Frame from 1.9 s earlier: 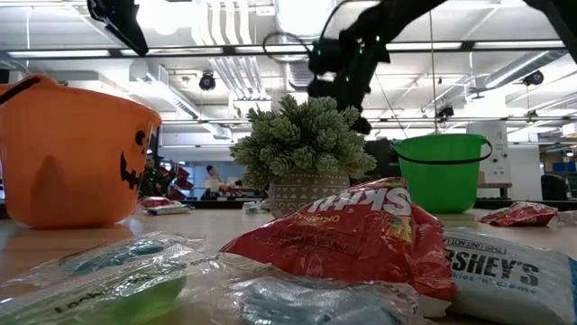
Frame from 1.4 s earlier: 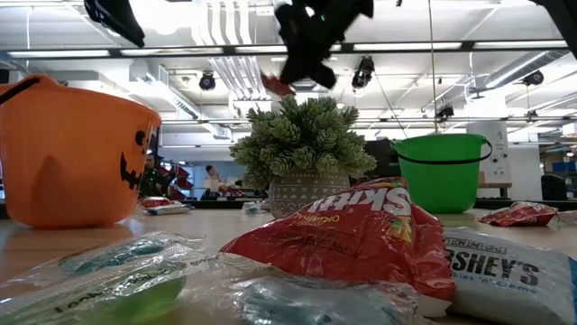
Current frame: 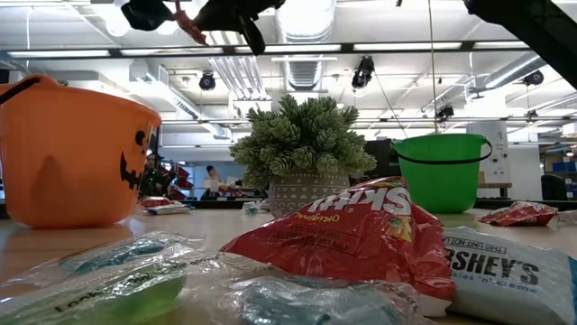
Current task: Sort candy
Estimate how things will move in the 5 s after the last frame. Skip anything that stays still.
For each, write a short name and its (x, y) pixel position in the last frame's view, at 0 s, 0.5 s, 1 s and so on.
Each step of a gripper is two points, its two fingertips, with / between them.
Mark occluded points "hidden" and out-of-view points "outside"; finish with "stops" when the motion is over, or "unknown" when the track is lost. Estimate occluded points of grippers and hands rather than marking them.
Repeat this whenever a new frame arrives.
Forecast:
small red candy packet: (189, 26) (188, 26) (186, 25) (185, 24) (149, 16) (113, 8) (96, 5) hidden hidden hidden hidden
robot's left gripper: (173, 20)/(167, 4) (182, 35)/(178, 20) (186, 34)/(183, 26) (180, 25)/(180, 25) (135, 26)/(135, 26) outside (70, 1)/outside (115, 54)/(107, 44) (151, 94)/(147, 90) (160, 134)/(164, 131) (179, 138)/(183, 134)
robot's right gripper: (200, 13)/(200, 13) (201, 16)/(201, 16) (199, 11)/(199, 11) outside/(198, 6) outside/(231, 12) (259, 30)/(267, 43) (259, 31)/(268, 44) (264, 40)/(273, 51) (297, 71)/(305, 78) (319, 89)/(324, 94) (330, 99)/(335, 102)

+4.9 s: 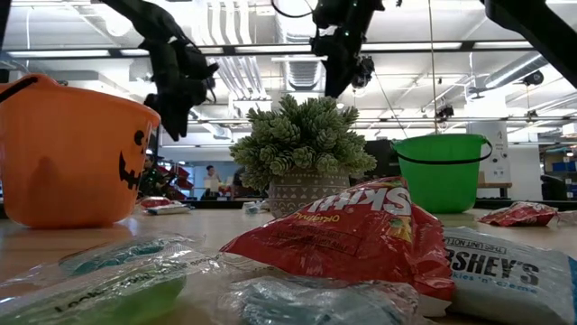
white and blue wrapped chocolate bar: (169, 209) (169, 209) (169, 209) (169, 209) (169, 209) (169, 209) (170, 208) (172, 208) (177, 200) (188, 175) (201, 156)
robot's left gripper: (175, 140)/(182, 136) (182, 132)/(189, 128) (171, 137)/(183, 135) (170, 151)/(180, 151) (169, 176)/(179, 177) (169, 191)/(180, 191) (167, 208)/(177, 208) (170, 211)/(173, 211) (176, 200)/(176, 200) (187, 171)/(187, 171) (199, 149)/(199, 149)
robot's right gripper: (328, 98)/(333, 101) (331, 100)/(335, 103) (331, 100)/(335, 103) (331, 100)/(335, 103) (331, 100)/(336, 103) (333, 100)/(338, 104) (336, 101)/(340, 104) (337, 101)/(341, 104) (337, 101)/(342, 104) (347, 102)/(350, 105) (370, 92)/(375, 94)

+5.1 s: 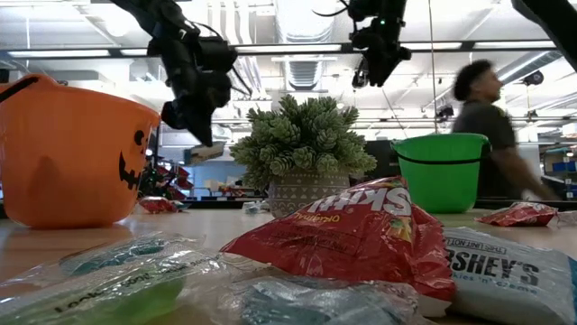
white and blue wrapped chocolate bar: (204, 153) (240, 131) (265, 110) (266, 134) (275, 206) stops
blue candy in clear wrapper: (256, 208) (256, 208) (256, 208) (252, 208) (238, 208) stops
robot's left gripper: (206, 146)/(206, 146) (240, 125)/(240, 125) (263, 104)/(263, 104) (270, 87)/(270, 87) (269, 88)/(269, 88) (265, 81)/(265, 80) (246, 61)/(245, 54) (225, 70)/(222, 62) (210, 60)/(208, 52) (203, 58)/(201, 51) (202, 58)/(200, 50)
robot's right gripper: (375, 91)/(380, 94) (399, 102)/(405, 103) (411, 110)/(418, 111) (406, 105)/(414, 107) (382, 85)/(388, 91) (359, 74)/(364, 81) (325, 86)/(330, 97) (300, 124)/(302, 133) (281, 147)/(284, 156) (270, 164)/(274, 173) (273, 187)/(278, 194)

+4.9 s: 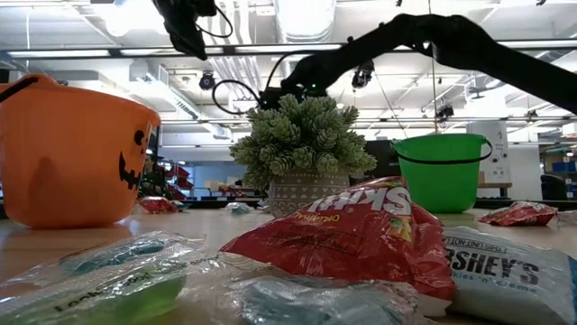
white and blue wrapped chocolate bar: (275, 206) (275, 206) (275, 206) (276, 205) (277, 203) hidden (350, 83) (398, 93) (437, 118) (431, 120) hidden
robot's left gripper: (202, 58)/(200, 50) (201, 58)/(199, 50) (202, 58)/(199, 50) (202, 58)/(199, 50) (198, 58)/(195, 50) (191, 67)/(190, 61) (190, 67)/(189, 61) (188, 67)/(186, 60) (188, 67)/(186, 60) (186, 72)/(186, 67) (186, 72)/(185, 67)
robot's right gripper: (271, 182)/(276, 190) (279, 195)/(283, 200) (285, 205)/(289, 210) (286, 207)/(287, 209) (295, 187)/(295, 187) (321, 110)/(321, 110) (358, 85)/(358, 85) (408, 96)/(408, 96) (448, 119)/(448, 119) (439, 122)/(439, 122) (438, 121)/(442, 123)

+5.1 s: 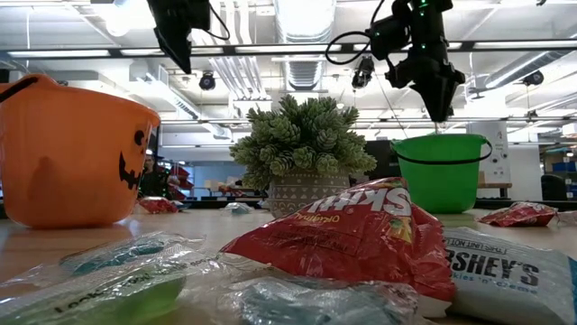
robot's right gripper: (437, 121)/(443, 123) (444, 108)/(453, 113) (438, 79)/(447, 86) (453, 55)/(462, 63) (469, 34)/(483, 41) (553, 27)/outside outside outside outside outside outside

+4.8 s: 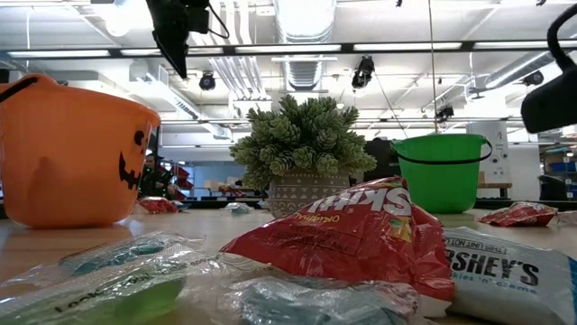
red and teal candy packet: hidden hidden hidden (485, 22) (384, 13) hidden hidden hidden hidden hidden hidden
robot's left gripper: (182, 77)/(181, 73) (182, 77)/(181, 73) (182, 77)/(181, 73) (182, 77)/(181, 73) (174, 71)/(173, 66) (163, 48)/(162, 44) (154, 25)/(153, 20) outside outside outside outside

